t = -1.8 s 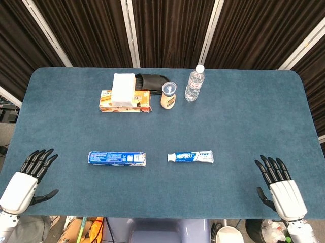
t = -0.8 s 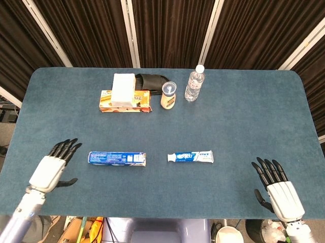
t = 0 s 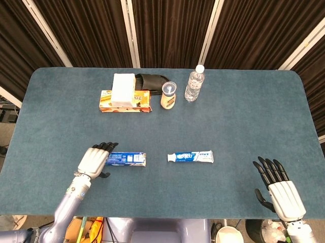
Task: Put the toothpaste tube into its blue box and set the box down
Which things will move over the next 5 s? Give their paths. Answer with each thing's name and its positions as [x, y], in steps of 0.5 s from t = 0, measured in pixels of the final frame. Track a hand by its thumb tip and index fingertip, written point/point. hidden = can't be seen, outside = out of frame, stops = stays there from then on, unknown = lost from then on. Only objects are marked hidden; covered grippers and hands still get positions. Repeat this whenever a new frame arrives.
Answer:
blue toothpaste box: [117, 158] [117, 159] [115, 160] [115, 152] [110, 144] [105, 142] [104, 142] [105, 143] [107, 144] [116, 145] [128, 143]
blue and white toothpaste tube: [190, 157] [190, 157] [190, 157] [190, 157] [190, 157] [190, 157] [190, 157] [191, 157] [192, 157] [198, 140] [210, 121]
left robot hand: [110, 174]/[118, 144] [114, 171]/[122, 145] [114, 168]/[119, 148] [112, 161]/[118, 144] [106, 152]/[112, 135] [102, 151]/[107, 134] [101, 151]/[106, 134] [102, 151]/[107, 135] [104, 152]/[109, 135] [114, 153]/[117, 136] [126, 151]/[130, 135]
right robot hand: [256, 189]/[253, 161] [256, 189]/[253, 162] [256, 189]/[254, 161] [253, 187]/[248, 160] [233, 179]/[225, 153] [208, 175]/[198, 152] [199, 170]/[189, 150] [199, 166]/[191, 149] [202, 167]/[197, 153] [210, 150]/[205, 136] [224, 129]/[218, 116]

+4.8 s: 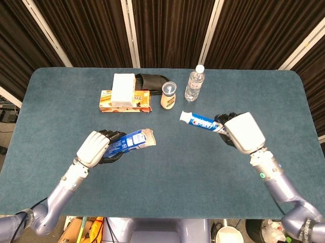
blue toothpaste box: [124, 144] [135, 142] [139, 144] [145, 146] [150, 148] [156, 149] [164, 148] [172, 143] [176, 138] [182, 142] [186, 144]
blue and white toothpaste tube: [208, 124] [213, 117] [206, 133] [204, 135] [202, 136] [201, 138] [200, 140] [200, 139] [209, 132] [213, 134] [213, 135]
left robot hand: [123, 152]/[126, 135] [132, 150]/[137, 134] [136, 152]/[141, 135] [142, 154]/[147, 137] [147, 156]/[152, 138] [152, 158]/[157, 139] [159, 157]/[164, 138] [167, 152]/[172, 134] [174, 147]/[176, 128] [179, 151]/[182, 132] [183, 153]/[186, 134]
right robot hand: [220, 133]/[215, 120] [231, 124]/[221, 109] [220, 135]/[210, 127] [217, 137]/[207, 129] [216, 138]/[206, 129] [214, 140]/[205, 132] [213, 142]/[204, 135] [214, 141]/[204, 134] [223, 136]/[214, 127] [224, 134]/[212, 123] [223, 133]/[209, 122]

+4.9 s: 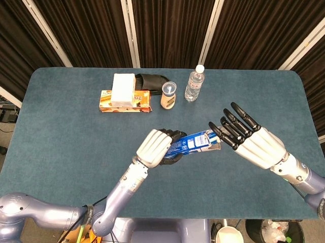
blue toothpaste box: [186, 145] [185, 141] [183, 140] [183, 140] [183, 139] [180, 138] [164, 139] [146, 141] [130, 145] [133, 143] [128, 145]
blue and white toothpaste tube: [213, 136] [214, 133] [214, 130] [216, 129] [217, 131] [212, 132] [192, 132] [168, 136] [142, 144] [135, 142] hidden
left robot hand: [182, 154]/[186, 135] [184, 150]/[186, 131] [182, 149]/[184, 130] [182, 149]/[184, 129] [182, 149]/[184, 129] [181, 147]/[181, 127] [168, 149]/[164, 127] [153, 152]/[146, 129] [146, 156]/[130, 133] [141, 154]/[131, 132] [132, 153]/[132, 134]
right robot hand: [223, 134]/[209, 123] [223, 132]/[209, 121] [226, 130]/[211, 119] [232, 128]/[216, 115] [242, 122]/[229, 105] [250, 115]/[242, 98] [257, 110]/[252, 89] [256, 109]/[253, 88] [256, 111]/[252, 91] [254, 114]/[250, 93] [246, 116]/[239, 96]

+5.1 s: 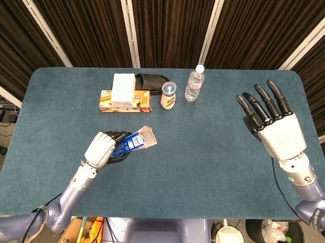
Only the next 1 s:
blue toothpaste box: [126, 145] [124, 153] [129, 156]
left robot hand: [129, 152]/[132, 134] [122, 161]/[129, 144] [115, 158]/[122, 134]
right robot hand: [244, 116]/[237, 96] [244, 121]/[236, 101] [243, 134]/[236, 114]

